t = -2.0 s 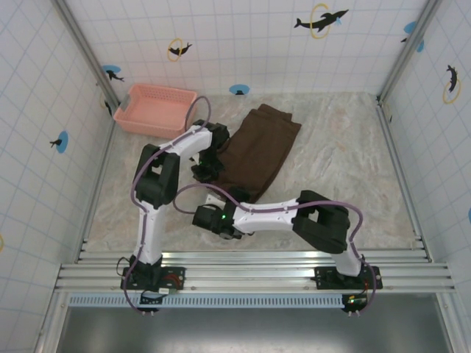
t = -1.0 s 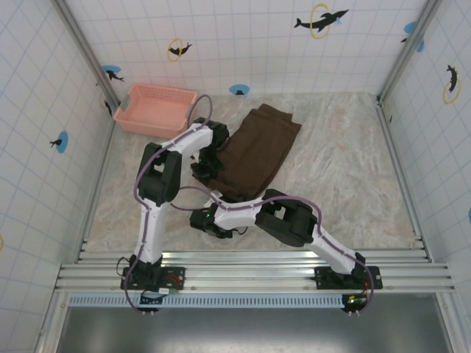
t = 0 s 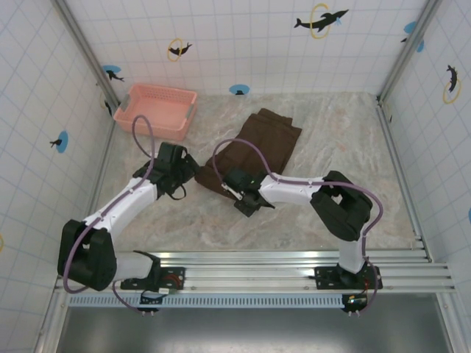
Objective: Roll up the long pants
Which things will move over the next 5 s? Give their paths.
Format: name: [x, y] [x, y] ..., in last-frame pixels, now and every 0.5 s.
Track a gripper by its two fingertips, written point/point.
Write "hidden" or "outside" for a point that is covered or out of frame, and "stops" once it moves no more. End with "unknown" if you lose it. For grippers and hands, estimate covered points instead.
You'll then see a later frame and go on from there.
robot's left gripper: [176, 181]/[195, 165] [191, 179]/[202, 160] [196, 186]/[206, 167] [201, 182]/[210, 164] [209, 177]/[210, 176] [210, 172]/[212, 170] [212, 180]/[215, 179] [210, 188]/[212, 187] stops
robot's right gripper: [248, 205]/[249, 203] [248, 204]/[250, 202] [248, 204]/[250, 202] [248, 205]/[249, 203] [248, 205]/[250, 203] [246, 220]/[261, 199] [249, 215]/[264, 192] [246, 218]/[257, 197] [251, 214]/[259, 196] [257, 204]/[261, 195] [254, 201]/[259, 188]

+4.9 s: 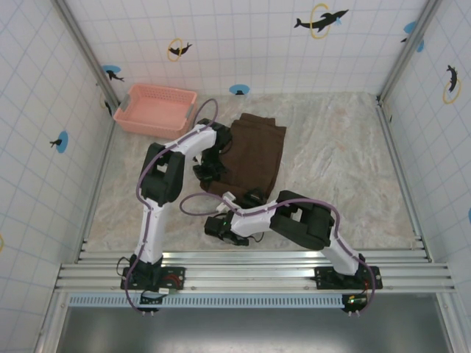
robot's left gripper: [207, 189]/[210, 189] [207, 190]/[209, 190] [186, 193]/[209, 187] [176, 179]/[199, 167] [194, 186]/[208, 170] [199, 187]/[207, 170] [208, 174]/[214, 159] [215, 171]/[216, 169] [215, 174]/[217, 172] [212, 175]/[215, 173] [199, 186]/[203, 184]
robot's right gripper: [254, 202]/[260, 188] [257, 196]/[258, 195] [257, 202]/[258, 199] [255, 201]/[257, 199] [250, 200]/[252, 198] [245, 202]/[247, 199] [243, 203]/[244, 201] [242, 203]/[244, 201] [237, 215]/[251, 196] [249, 204]/[265, 182] [233, 211]/[244, 187]

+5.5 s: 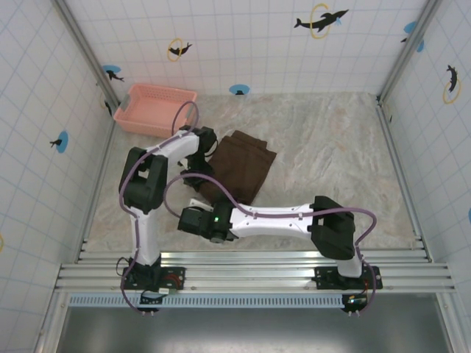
brown long pants: [236, 169] [236, 169] [235, 170] [234, 170] [233, 169] [232, 169] [231, 168] [231, 166] [233, 161] [233, 157] [234, 155]
robot's left gripper: [197, 191]/[201, 189] [197, 192]/[200, 190] [196, 193]/[200, 191] [195, 194]/[199, 192] [195, 194]/[198, 192] [194, 195]/[201, 191] [171, 171]/[193, 160] [186, 184]/[205, 172] [201, 173]/[214, 159] [196, 172]/[209, 156] [197, 168]/[208, 152]
robot's right gripper: [217, 220]/[226, 194] [217, 223]/[226, 199] [222, 217]/[232, 196] [232, 205]/[239, 188] [245, 204]/[247, 198] [245, 206]/[246, 202] [246, 206]/[248, 201] [243, 205]/[245, 201] [238, 201]/[241, 198] [233, 195]/[236, 191] [233, 195]/[236, 191]

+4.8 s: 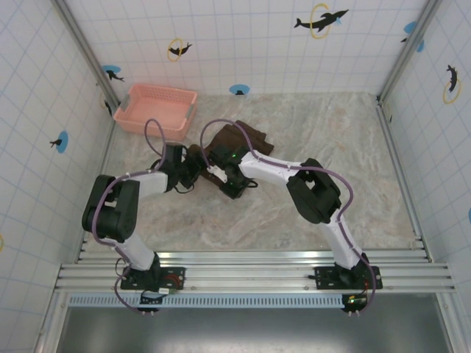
brown long pants: [233, 155] [236, 154] [236, 153] [234, 155] [232, 156] [227, 161] [225, 166] [224, 170] stops
robot's left gripper: [197, 176]/[209, 160] [200, 161]/[208, 146] [204, 152]/[210, 142] [207, 152]/[211, 146] [205, 155]/[207, 152] [195, 166]/[198, 162] [191, 172]/[195, 169] [188, 176]/[192, 173] stops
robot's right gripper: [233, 195]/[236, 191] [232, 193]/[235, 190] [231, 192]/[234, 188] [231, 192]/[234, 188] [232, 192]/[235, 188] [240, 201]/[253, 183] [234, 196]/[247, 174] [213, 200]/[223, 173] [215, 207]/[223, 182] [216, 210]/[222, 185] [217, 205]/[224, 183]

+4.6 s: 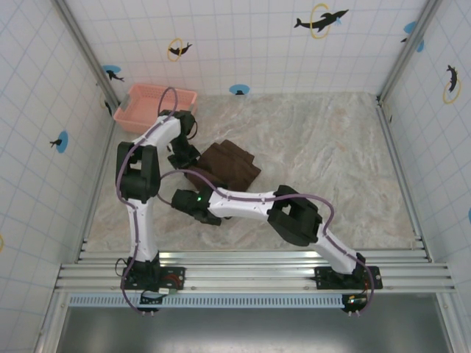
brown long pants: [224, 171] [223, 171] [223, 170] [222, 168] [224, 161] [225, 159] [225, 158] [226, 157] [227, 156] stops
robot's left gripper: [188, 176]/[192, 173] [188, 176]/[192, 173] [188, 176]/[192, 174] [189, 177]/[193, 174] [181, 177]/[202, 165] [172, 158]/[189, 142] [187, 160]/[198, 141] [193, 162]/[203, 144] [194, 167]/[209, 149] [198, 168]/[212, 150] [203, 165]/[214, 148]
robot's right gripper: [217, 211]/[222, 187] [220, 201]/[226, 182] [234, 194]/[237, 180] [237, 191]/[238, 186] [243, 186]/[246, 180] stops

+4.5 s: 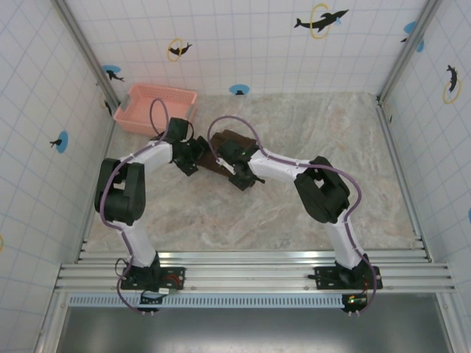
brown long pants: [228, 156] [230, 155] [232, 154] [233, 154] [229, 158] [225, 162] [224, 162] stops
robot's left gripper: [198, 168]/[212, 150] [203, 165]/[214, 148] [217, 151]/[218, 149] [214, 154]/[217, 149] [203, 157]/[208, 152] [196, 162]/[202, 158] [196, 164]/[202, 160] [196, 164]/[202, 161] [197, 166]/[203, 162] [169, 142]/[186, 127] [182, 156]/[195, 138]
robot's right gripper: [243, 183]/[247, 178] [243, 183]/[247, 178] [242, 183]/[246, 178] [239, 186]/[248, 177] [237, 188]/[253, 169] [207, 184]/[221, 162] [223, 188]/[233, 166] [231, 184]/[237, 169] [233, 179]/[235, 174] stops

